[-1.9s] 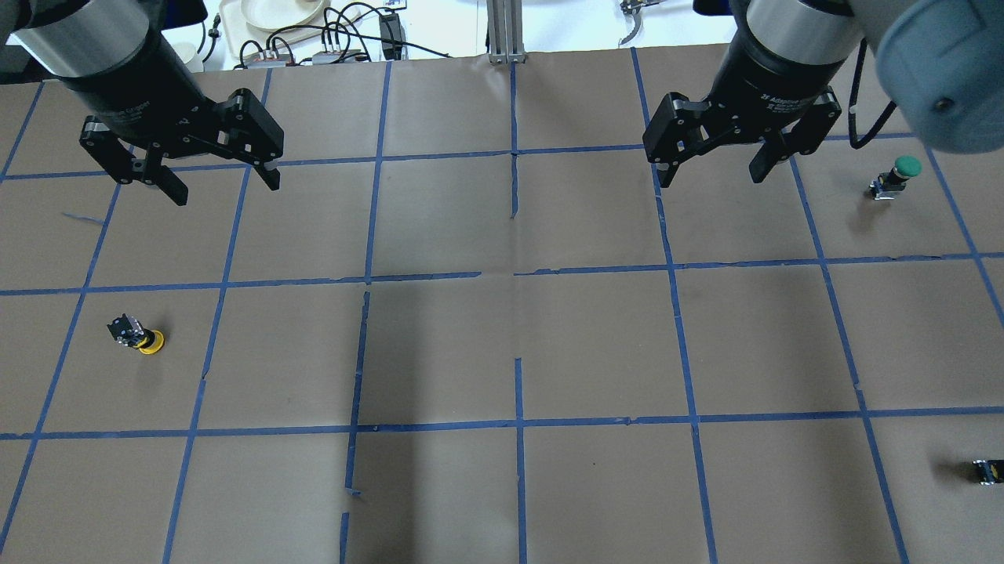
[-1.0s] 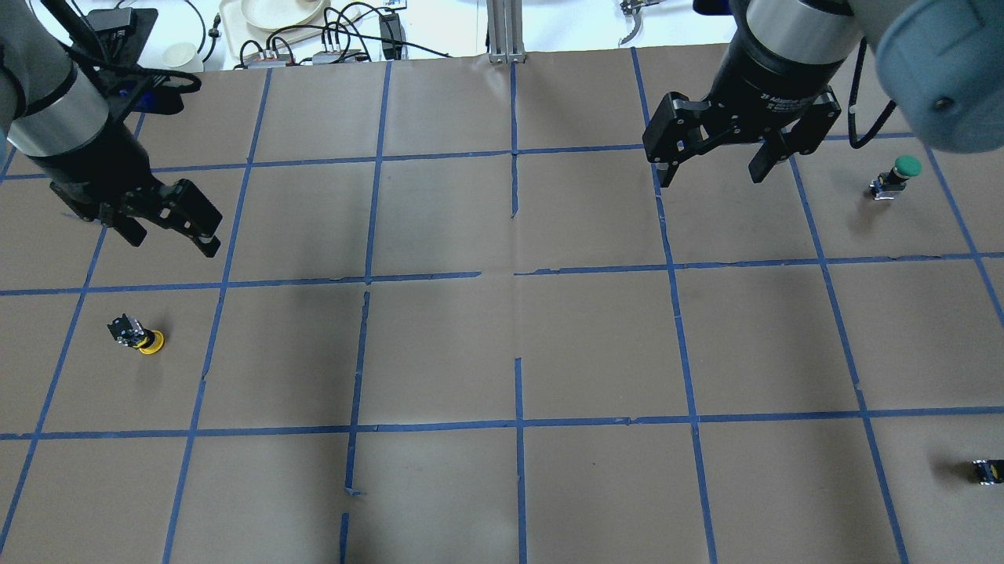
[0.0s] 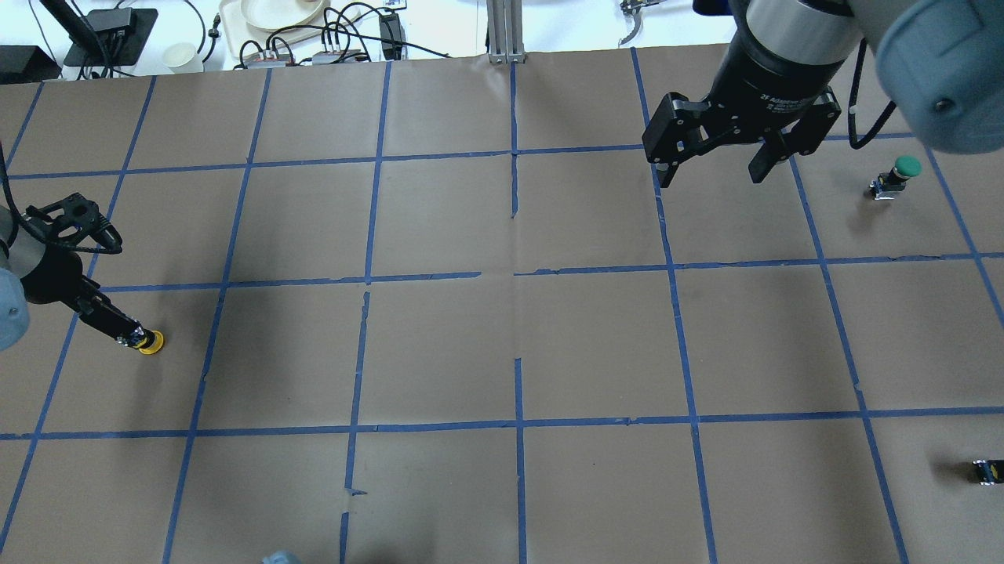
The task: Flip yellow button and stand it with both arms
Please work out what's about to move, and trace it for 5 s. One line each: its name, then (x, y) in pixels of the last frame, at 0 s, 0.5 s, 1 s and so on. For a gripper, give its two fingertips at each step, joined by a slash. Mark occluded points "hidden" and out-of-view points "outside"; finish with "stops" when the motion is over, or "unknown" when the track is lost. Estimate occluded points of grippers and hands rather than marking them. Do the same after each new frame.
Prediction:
yellow push button: (136, 335) (136, 335) (136, 335) (136, 335) (148, 325) (207, 301) (295, 284) (374, 267) (478, 225) (507, 196) (513, 183)
robot's left gripper: (94, 291)/(131, 327) (102, 309)/(136, 342) (109, 314)/(139, 343) (117, 317)/(140, 341) (124, 315)/(137, 330) (183, 289)/(196, 301) (281, 273)/(295, 277) (390, 259)/(403, 252) (461, 228)/(472, 210) (493, 202)/(499, 176) (497, 187)/(500, 158)
robot's right gripper: (664, 180)/(748, 177) (664, 180)/(749, 176) (664, 180)/(749, 177) (665, 180)/(749, 177) (665, 180)/(749, 176) (665, 181)/(749, 177) (665, 181)/(749, 177) (664, 180)/(749, 176) (662, 178)/(745, 176) (643, 172)/(720, 182) (647, 145)/(710, 190)

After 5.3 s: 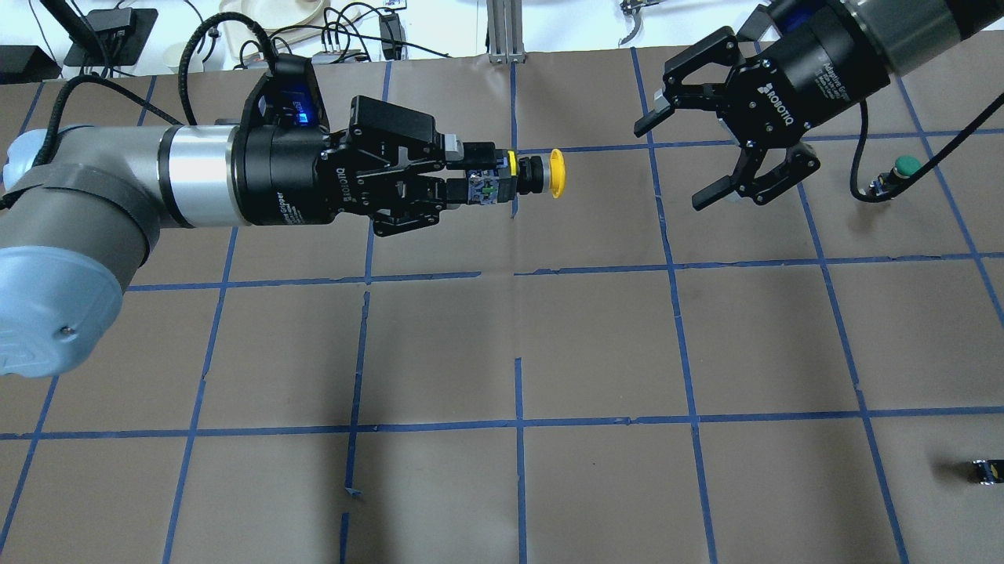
yellow push button: (515, 177) (515, 169) (515, 164) (515, 159) (515, 155) (512, 149) (509, 147) (525, 154) (623, 193) (781, 246) (895, 256)
robot's left gripper: (497, 186)/(500, 156) (497, 179)/(499, 147) (497, 177)/(499, 145) (498, 169)/(498, 136) (498, 167)/(498, 133) (498, 167)/(498, 133) (498, 168)/(498, 132) (483, 185)/(481, 104) (461, 199)/(471, 129) (377, 208)/(422, 171) (276, 218)/(342, 209)
robot's right gripper: (631, 132)/(681, 207) (596, 94)/(627, 200) (563, 96)/(592, 204) (542, 109)/(572, 212) (533, 109)/(555, 197) (528, 95)/(543, 171) (526, 110)/(536, 159) (530, 109)/(540, 159) (644, 156)/(663, 199) (792, 228)/(822, 253) (891, 227)/(927, 242)

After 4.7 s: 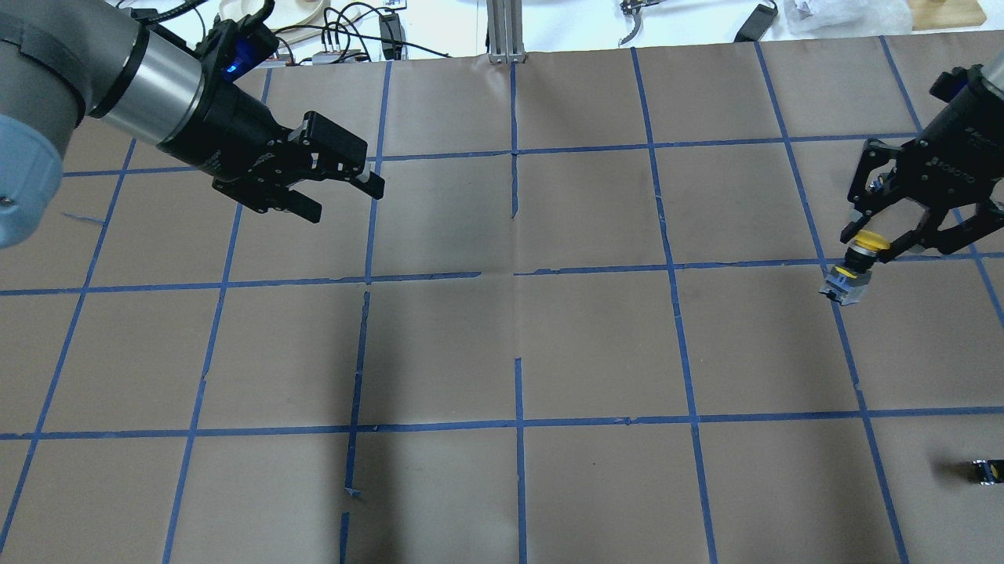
yellow push button: (855, 268) (927, 246) (957, 249) (958, 267) (959, 285) (951, 302) (944, 311) (947, 309) (945, 313) stops
robot's left gripper: (327, 213)/(384, 189) (247, 218)/(318, 219) (232, 217)/(308, 221) (230, 221)/(308, 220) (229, 212)/(308, 211) (226, 205)/(306, 203) (230, 209)/(312, 205) (220, 207)/(303, 200) (207, 200)/(289, 193) (191, 202)/(276, 194) (168, 201)/(257, 191)
robot's right gripper: (836, 240)/(869, 260) (921, 214)/(956, 229) (951, 227)/(982, 246) (952, 231)/(976, 254) (957, 260)/(976, 285) (950, 280)/(965, 305) (942, 289)/(957, 315) (946, 285)/(960, 310) (943, 290)/(957, 315) (945, 293)/(967, 329) (962, 282)/(993, 327)

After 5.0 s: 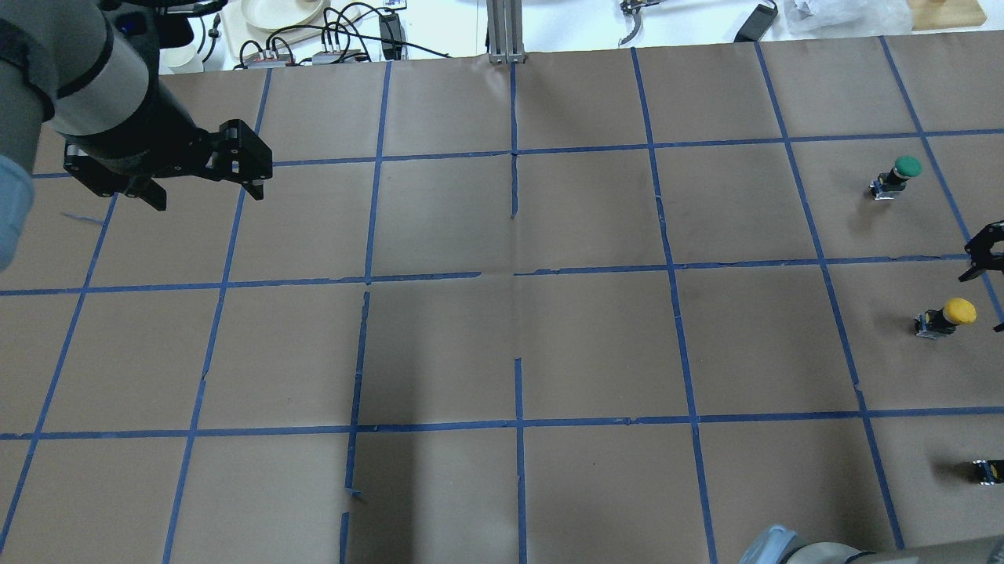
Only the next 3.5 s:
robot's left gripper: (168, 201)/(257, 191) (110, 185)/(196, 168) (131, 188)/(213, 173) (154, 198)/(237, 186) (139, 203)/(229, 193) (185, 208)/(274, 203) (178, 185)/(266, 179) (187, 175)/(272, 170)
robot's right gripper: (962, 282)/(993, 327) outside (975, 159)/outside (818, 134)/(901, 178) (734, 156)/(832, 169) (707, 169)/(801, 170) (718, 179)/(814, 179) (720, 179)/(816, 179)

